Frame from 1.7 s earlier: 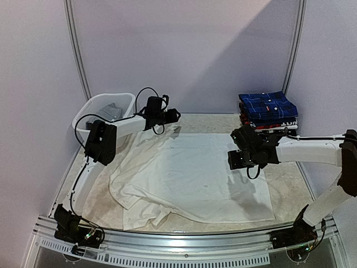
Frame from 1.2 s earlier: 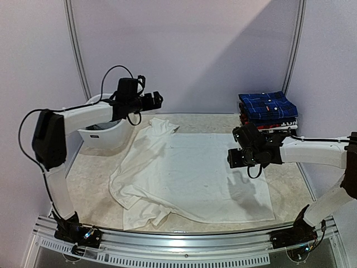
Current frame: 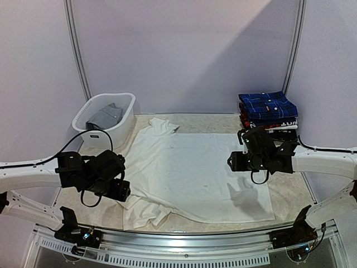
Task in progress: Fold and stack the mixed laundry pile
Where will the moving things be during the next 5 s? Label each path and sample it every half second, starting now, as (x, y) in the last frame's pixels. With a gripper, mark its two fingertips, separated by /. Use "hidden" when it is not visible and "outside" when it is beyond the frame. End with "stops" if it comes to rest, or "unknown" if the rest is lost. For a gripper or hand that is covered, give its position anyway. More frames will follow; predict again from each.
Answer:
robot's left gripper: (113, 189)/(130, 194) (113, 213)/(126, 218) (123, 215)/(131, 218) (127, 216)/(127, 216) (129, 212)/(129, 212) (128, 213)/(128, 213) (135, 207)/(135, 207) (135, 206)/(135, 206) (134, 206)/(134, 206) (135, 202)/(135, 202) (139, 189)/(139, 189)
robot's right gripper: (228, 161)/(239, 161) (230, 162)/(241, 162) (232, 165)/(244, 164) (234, 164)/(245, 164) (239, 168)/(252, 169) (254, 179)/(276, 185) (265, 206)/(281, 211) (265, 217)/(276, 220) (269, 217)/(272, 218) (271, 210)/(271, 210) (272, 198)/(272, 198)

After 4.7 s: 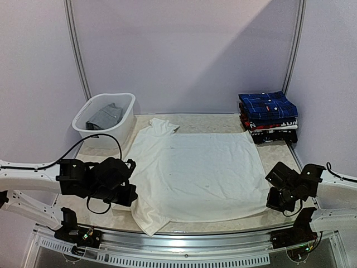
white T-shirt: (191, 178) (191, 174) (191, 170) (190, 166) stops
robot's left gripper: (136, 197)/(136, 197) (140, 184)/(140, 184) (133, 175)/(133, 175) (128, 164)/(128, 164) (130, 162)/(130, 162) (129, 163)/(129, 163) (127, 162)/(127, 162) (118, 161)/(132, 162) (99, 167)/(121, 166) (97, 180)/(117, 179) (101, 194)/(118, 193)
robot's right gripper: (271, 206)/(272, 206) (271, 196)/(271, 197) (266, 190)/(266, 191) (267, 182)/(267, 182) (267, 179)/(267, 179) (264, 177)/(264, 177) (263, 174)/(263, 174) (256, 169)/(266, 173) (252, 161)/(271, 167) (251, 159)/(271, 165) (248, 160)/(267, 166)

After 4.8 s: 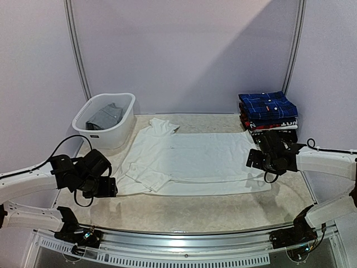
robot's left gripper: (100, 193)/(118, 192) (107, 195)/(122, 194) (116, 193)/(123, 192) (117, 193)/(117, 193) (110, 194)/(110, 194) (102, 195)/(109, 195) (98, 187)/(118, 186) (119, 182)/(132, 183) (127, 185)/(136, 186) (132, 187)/(133, 187) (140, 173)/(140, 173)
robot's right gripper: (250, 159)/(270, 165) (244, 161)/(263, 166) (221, 178)/(237, 179) (219, 189)/(233, 189) (232, 189)/(248, 191) (241, 192)/(260, 194) (239, 187)/(259, 188) (239, 185)/(258, 185) stops

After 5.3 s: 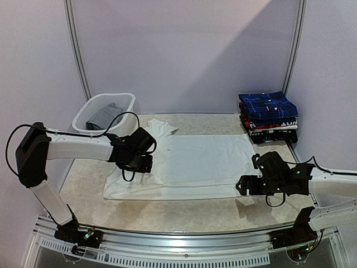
robot's left gripper: (145, 167)/(145, 167) (147, 162)/(147, 162) (137, 159)/(150, 160) (121, 171)/(126, 171) (122, 182)/(126, 182) (118, 187)/(123, 187) (115, 184)/(120, 184) (117, 185)/(122, 185) (117, 189)/(121, 189) stops
robot's right gripper: (237, 186)/(256, 186) (236, 187)/(256, 187) (234, 187)/(254, 186) (203, 184)/(221, 181) (179, 195)/(197, 188) (180, 198)/(198, 190) (176, 192)/(195, 185) (152, 187)/(168, 180) (131, 187)/(140, 184) (133, 187)/(141, 184) (141, 178)/(149, 174)

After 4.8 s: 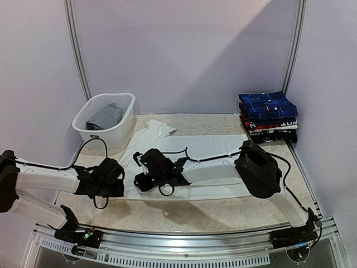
robot's left gripper: (118, 189)/(121, 189) (117, 189)/(121, 189) (109, 186)/(122, 185) (112, 191)/(120, 191) (111, 190)/(111, 190) (95, 190)/(112, 185) (104, 192)/(120, 190) (108, 197)/(120, 194) (108, 200)/(121, 197) (104, 199)/(119, 195) (99, 199)/(113, 195)
robot's right gripper: (136, 183)/(145, 179) (151, 170)/(160, 165) (158, 158)/(170, 153) (173, 163)/(185, 156) (210, 163)/(226, 160) (233, 167)/(255, 168) (250, 176)/(266, 185) (252, 191)/(267, 200) (256, 187)/(264, 193) (257, 188)/(258, 188) (257, 188)/(258, 188)

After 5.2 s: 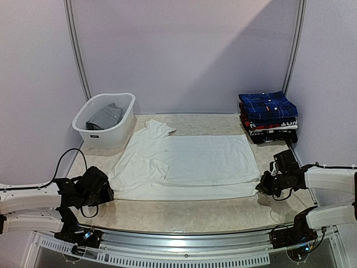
white T-shirt: (184, 167) (184, 166) (186, 170) (188, 176) stops
robot's left gripper: (103, 196)/(113, 193) (112, 185)/(112, 184) (108, 194)/(108, 194) (107, 197)/(110, 196) (94, 193)/(114, 189) (102, 170)/(123, 171) (125, 155)/(145, 159) (140, 127)/(156, 130) (142, 117)/(154, 119) (147, 127)/(158, 129) (151, 129)/(157, 129)
robot's right gripper: (257, 188)/(257, 188) (254, 183)/(255, 183) (266, 196)/(267, 196) (271, 196)/(271, 196) (270, 189)/(285, 197) (272, 176)/(287, 186) (268, 166)/(283, 175) (262, 165)/(278, 171) (265, 156)/(281, 161) (266, 154)/(283, 160) (265, 152)/(281, 158)

